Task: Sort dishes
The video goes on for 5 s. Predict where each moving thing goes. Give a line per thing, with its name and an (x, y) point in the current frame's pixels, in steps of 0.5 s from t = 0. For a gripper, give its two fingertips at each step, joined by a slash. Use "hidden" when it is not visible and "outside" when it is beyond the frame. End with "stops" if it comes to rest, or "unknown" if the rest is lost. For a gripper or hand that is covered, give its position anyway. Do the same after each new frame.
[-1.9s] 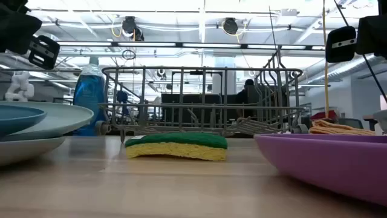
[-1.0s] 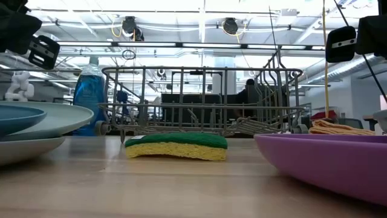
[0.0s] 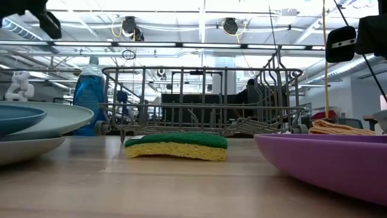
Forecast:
blue plate: (13, 120) (13, 120) (13, 120) (13, 120) (13, 120) (13, 120) (13, 120) (13, 104) (7, 100) (17, 91) (27, 82)
robot's left gripper: outside outside outside (17, 47)/outside (3, 91)/outside (4, 105)/outside outside outside outside (7, 94)/(7, 94) (43, 49)/(43, 49)
robot's right gripper: (365, 21)/(364, 21) (365, 21)/(364, 21) (364, 21)/(363, 21) outside outside outside stops

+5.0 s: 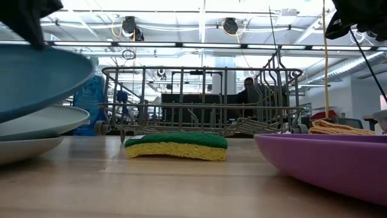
blue plate: (27, 82) (24, 101) (22, 120) (20, 124) (20, 124) (20, 124) (20, 124) (20, 124) (21, 123) (23, 122) (24, 121)
pale green plate: (32, 124) (28, 127) (25, 131) stops
robot's left gripper: (43, 49)/(43, 49) (66, 14)/(66, 14) (68, 2)/(68, 2) (38, 16)/outside outside outside outside outside outside outside outside

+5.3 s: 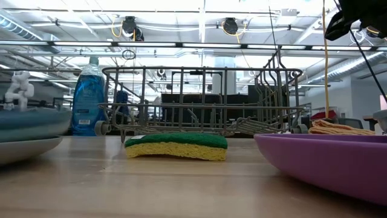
blue plate: (24, 121) (31, 105) (32, 104) (39, 78) (43, 67) (46, 64) (48, 62) (56, 57) (61, 51) (65, 45) (62, 50)
pale green plate: (25, 131) (31, 133) (32, 133) (34, 132) (35, 132) (35, 132) (35, 132) (35, 132) (35, 132) (33, 132) (27, 134)
beige plate: (21, 149) (28, 149) (29, 149) (31, 149) stops
robot's right gripper: outside outside outside outside outside outside (123, 10)/(115, 4) outside outside outside outside

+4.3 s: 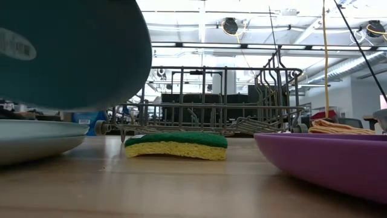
blue plate: (65, 44) (63, 49) (61, 54) (62, 53) (73, 33) (85, 12) (106, 12) (127, 12) (148, 5) (145, 34) (145, 54)
pale green plate: (35, 131) (29, 133) (23, 136) (18, 138) stops
robot's left gripper: outside outside outside outside outside outside outside outside outside outside (151, 15)/(152, 15)

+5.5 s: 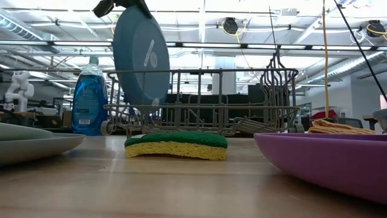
blue plate: (141, 59) (148, 70) (146, 73) (145, 75) (143, 77) (140, 79) stops
pale green plate: (17, 136) (17, 136) (17, 136) (17, 136) (17, 136) (17, 136) (17, 136) (17, 136) (17, 136) (17, 136) (21, 100)
beige plate: (32, 148) (32, 148) (32, 148) (32, 148) (32, 148) (32, 148) (32, 148) (32, 148) (32, 148) (32, 148) (34, 115)
robot's left gripper: (150, 20)/(150, 20) (157, 32)/(158, 31) (155, 33)/(157, 31) (145, 28)/(153, 21) (139, 4)/outside outside outside outside outside outside outside

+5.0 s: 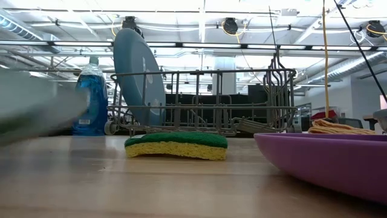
pale green plate: (21, 100) (25, 104) (39, 119) (42, 101) (45, 83) (48, 65) (42, 116) (39, 136) (39, 136) (41, 134) (46, 111)
beige plate: (34, 115) (41, 121) (40, 147) (41, 146) (41, 145) (42, 145) (42, 144) (42, 144) (42, 144) (41, 146) (48, 122)
robot's right gripper: outside outside outside outside (155, 2)/(144, 2) (101, 23)/(101, 20) (101, 19)/(101, 19) (105, 24)/(105, 24) (105, 24)/(105, 24) (107, 27)/(107, 27) (108, 28)/(108, 28)

